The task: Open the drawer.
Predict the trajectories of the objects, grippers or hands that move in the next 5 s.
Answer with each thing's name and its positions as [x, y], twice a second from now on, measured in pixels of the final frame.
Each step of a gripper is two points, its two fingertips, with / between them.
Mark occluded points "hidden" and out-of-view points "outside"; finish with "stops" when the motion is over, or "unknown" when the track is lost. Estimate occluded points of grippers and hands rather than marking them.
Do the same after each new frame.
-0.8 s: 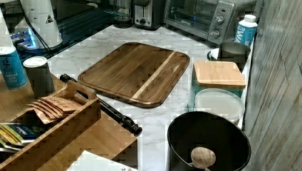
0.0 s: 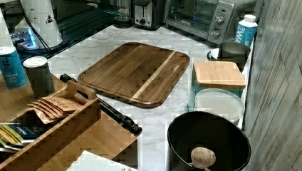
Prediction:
black two-finger gripper: outside [114, 26]/[143, 24] [110, 44]/[142, 39] [108, 57]/[140, 51] [107, 67]/[138, 60] [105, 77]/[137, 70] [103, 86]/[135, 79] [98, 93]/[131, 87] [85, 94]/[121, 94] [80, 95]/[117, 98] [79, 94]/[119, 100]

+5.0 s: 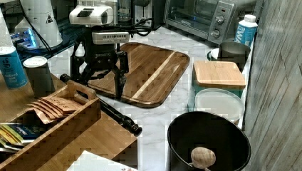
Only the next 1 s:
wooden drawer with black handle: [99, 109] [103, 106] [107, 104]
black two-finger gripper: [79, 94]/[119, 100] [82, 94]/[121, 100] [86, 93]/[124, 100]

